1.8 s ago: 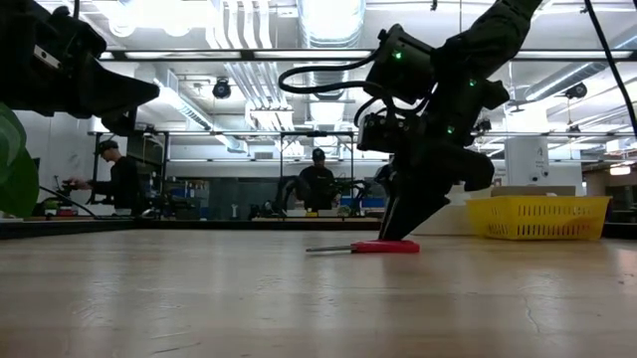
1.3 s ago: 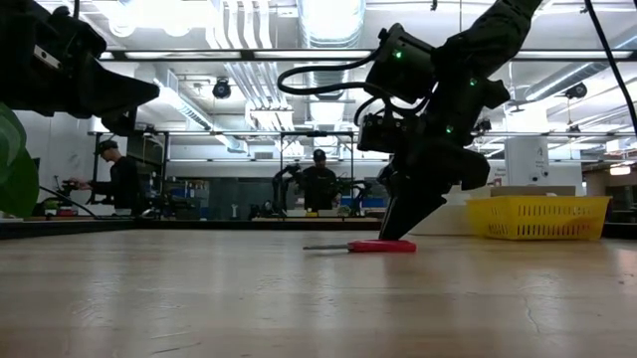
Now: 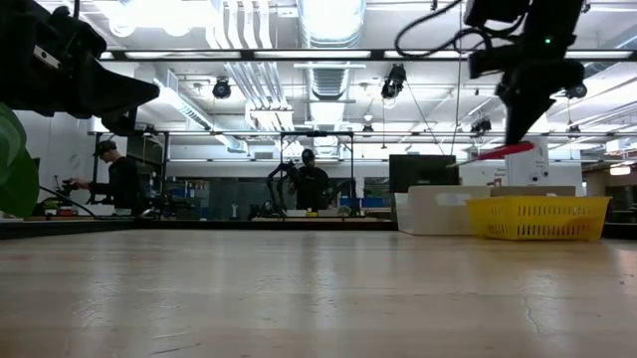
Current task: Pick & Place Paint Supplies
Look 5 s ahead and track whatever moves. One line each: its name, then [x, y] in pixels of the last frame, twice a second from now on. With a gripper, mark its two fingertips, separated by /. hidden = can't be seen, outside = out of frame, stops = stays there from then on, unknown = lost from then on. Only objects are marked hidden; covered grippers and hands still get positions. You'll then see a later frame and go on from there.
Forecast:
red-handled scissors: [493, 154] [529, 176] [539, 187] hidden hidden hidden hidden hidden hidden hidden hidden
robot's right gripper: [506, 148]/[506, 148] [547, 165]/[547, 165] [559, 176]/[559, 176] [559, 190]/[559, 190] [558, 196]/[559, 194] [555, 194]/[557, 191] [492, 143]/[496, 144] [426, 53]/[427, 59] [430, 8]/[428, 15] [470, 9]/[466, 16] [503, 24]/[499, 32]

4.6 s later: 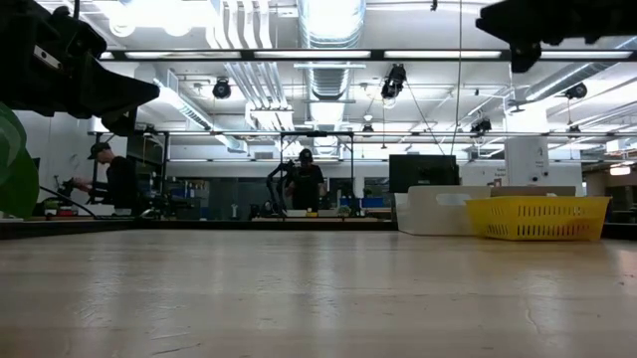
robot's right gripper: [477, 15]/[473, 22] [506, 28]/[501, 37] [502, 47]/[496, 55] [500, 87]/[495, 94] stops

